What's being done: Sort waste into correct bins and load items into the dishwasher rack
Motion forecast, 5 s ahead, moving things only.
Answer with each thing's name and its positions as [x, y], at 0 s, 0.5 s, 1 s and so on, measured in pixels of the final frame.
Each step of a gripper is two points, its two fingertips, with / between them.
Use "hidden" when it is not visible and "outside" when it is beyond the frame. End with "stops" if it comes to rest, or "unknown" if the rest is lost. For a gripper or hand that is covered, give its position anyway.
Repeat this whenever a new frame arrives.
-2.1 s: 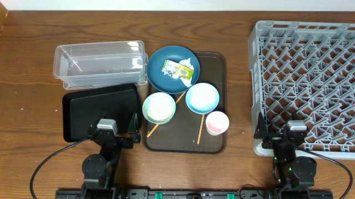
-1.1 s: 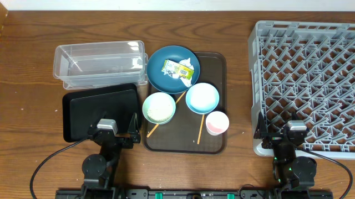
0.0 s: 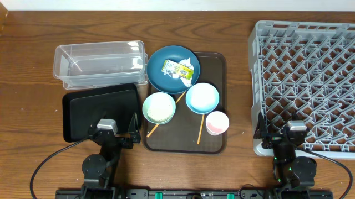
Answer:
robot's left gripper: [108, 112]/[135, 115] [108, 112]/[135, 115] [109, 118]/[136, 119] [110, 121]/[138, 119] [116, 107]/[143, 105] [141, 67]/[166, 64] [160, 70]/[182, 63] [164, 76]/[180, 67] [172, 71]/[173, 71] [168, 67]/[178, 63] [178, 75]/[192, 70]

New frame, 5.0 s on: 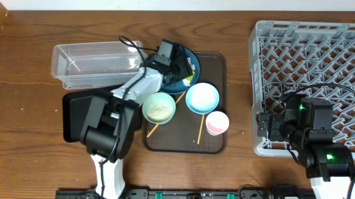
yellow-green snack wrapper: [180, 69] [179, 68] [175, 66] [165, 65] [137, 62] [131, 63] [131, 60] stops
crumpled white napkin: [181, 72] [178, 71] [173, 71] [171, 70] [171, 70] [171, 70] [172, 71] [172, 72] [173, 72] [157, 65] [119, 58]
robot's left gripper: [178, 74]/[191, 69] [176, 75]/[188, 70] [180, 73]/[181, 73] [175, 68]/[175, 68] [126, 54]/[130, 53] [134, 59]/[146, 56] [158, 69]/[174, 69] [160, 73]/[176, 73] [171, 75]/[172, 75] [152, 61]/[152, 61] [109, 54]/[113, 54]

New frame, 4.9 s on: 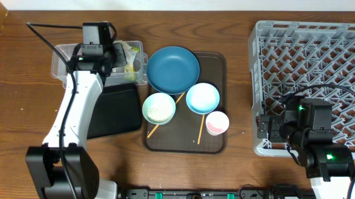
crumpled white napkin: [121, 56] [111, 64] stops
mint green bowl: [159, 108] [159, 108] [159, 108] [159, 108] [159, 108] [158, 110] [153, 110] [126, 97] [118, 92] [115, 90] [112, 88]
white rice: [159, 111] [159, 111] [159, 111] [159, 111] [159, 111] [158, 113] [153, 113] [125, 101] [112, 100] [109, 106] [108, 108]
robot's left gripper: [114, 53]/[115, 53] [107, 61]/[119, 58] [144, 93]/[161, 95] [166, 106]/[182, 111] [173, 115]/[179, 117] [174, 118]/[175, 118] [172, 112]/[172, 112] [135, 91]/[136, 91] [120, 83]/[120, 83] [107, 79]/[107, 78] [101, 77]/[101, 76]

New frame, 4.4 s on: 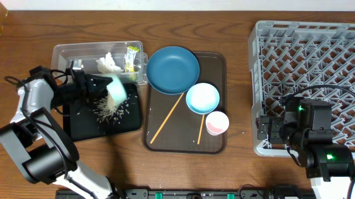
mint green bowl: [115, 90] [113, 88] [110, 87] [108, 85] [108, 85] [109, 86] [123, 93] [140, 101] [159, 106] [159, 109] [159, 110]
robot's left gripper: [110, 80]/[110, 79] [102, 77]/[101, 77] [101, 77]/[101, 76] [102, 77]/[101, 77] [101, 76]/[101, 75] [104, 78]/[104, 77] [114, 84]/[114, 84] [148, 97]/[148, 97] [173, 107]/[174, 107] [175, 111]/[177, 111] [174, 110]/[184, 111]

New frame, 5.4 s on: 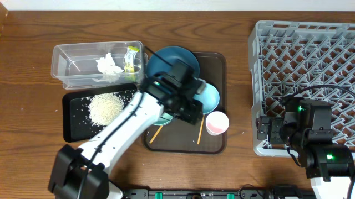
pink cup: [217, 123] [216, 127] [215, 130] [208, 108] [207, 92] [210, 91] [212, 91] [212, 92] [219, 94] [258, 90] [344, 95]
robot's left gripper: [195, 115]/[205, 119] [203, 125]/[213, 131] [208, 127]/[208, 127] [198, 104]/[199, 104] [196, 93]/[197, 93] [199, 93]/[199, 93] [204, 96]/[205, 96] [204, 95]/[204, 95] [189, 102]/[198, 99] [140, 105]/[154, 103] [123, 103]/[141, 100]
robot's right gripper: [257, 121]/[288, 122] [257, 121]/[288, 122] [257, 122]/[288, 122] [265, 117]/[296, 121] [224, 109]/[240, 97] [218, 105]/[225, 86] [213, 106]/[218, 87] [214, 103]/[217, 91] [216, 103]/[221, 96] [253, 95]/[266, 95] [344, 101]/outside

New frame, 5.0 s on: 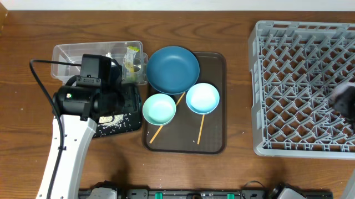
pink cup: [344, 95] hidden [351, 121] hidden hidden [348, 122] [348, 122] [348, 122] hidden [348, 122] [348, 122]
light blue bowl: [202, 98] [202, 98] [202, 98] [202, 98] [202, 98] [202, 98] [210, 91] [257, 68] [312, 49] hidden hidden
robot's right gripper: [344, 101]/outside outside [352, 107]/outside [344, 89]/outside [259, 70]/[277, 72] [212, 89]/[225, 88] [219, 96]/[219, 96] [276, 60]/[276, 60] outside outside outside

